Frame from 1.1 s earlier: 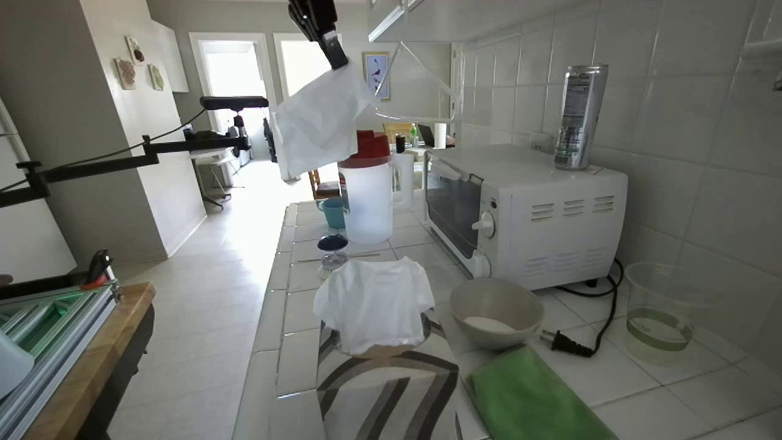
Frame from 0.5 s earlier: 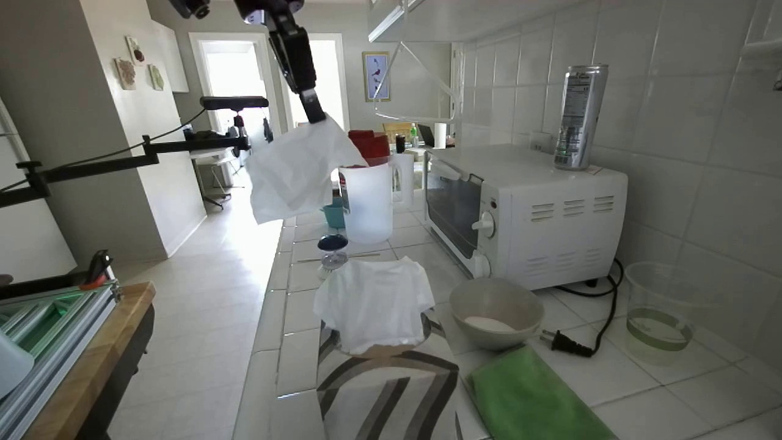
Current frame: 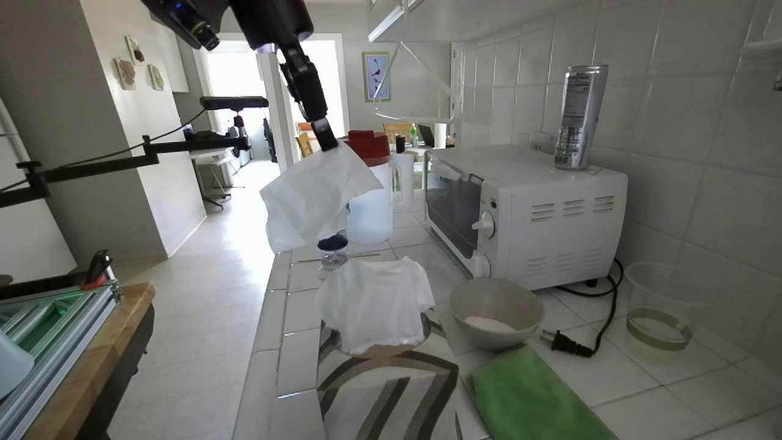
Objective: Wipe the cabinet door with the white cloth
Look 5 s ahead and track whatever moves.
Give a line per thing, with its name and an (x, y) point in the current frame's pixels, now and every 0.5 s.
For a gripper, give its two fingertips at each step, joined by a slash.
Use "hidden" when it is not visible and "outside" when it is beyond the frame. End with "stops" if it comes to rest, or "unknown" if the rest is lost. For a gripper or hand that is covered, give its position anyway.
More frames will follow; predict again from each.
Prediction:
white cloth: (314, 196) (328, 207) (329, 210) (330, 212) (330, 214) (336, 245) (342, 288) (338, 296) stops
gripper: (332, 148)/(332, 148) (343, 160)/(343, 160) (345, 166)/(345, 166) (345, 166)/(345, 166) (345, 166)/(345, 166) (346, 167)/(344, 166) (347, 167)/(343, 165) (337, 149)/(330, 143) (303, 141)/(297, 131) (295, 146)/(290, 135) (284, 154)/(278, 139)

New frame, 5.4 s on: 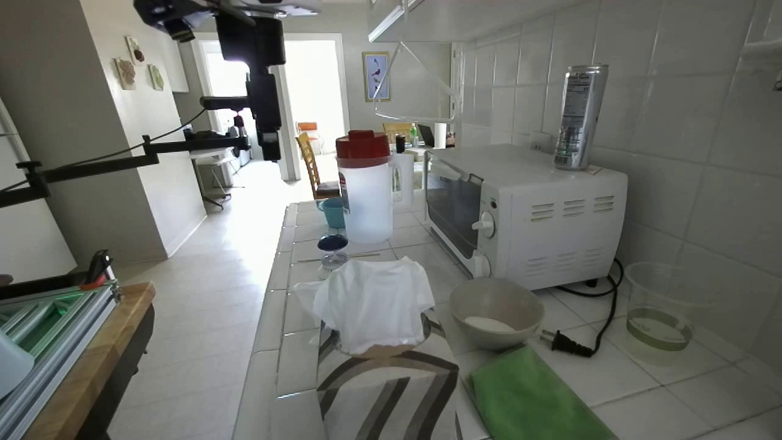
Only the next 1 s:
gripper: (274, 160)/(267, 147) (277, 156)/(274, 148) (288, 152)/(286, 142)

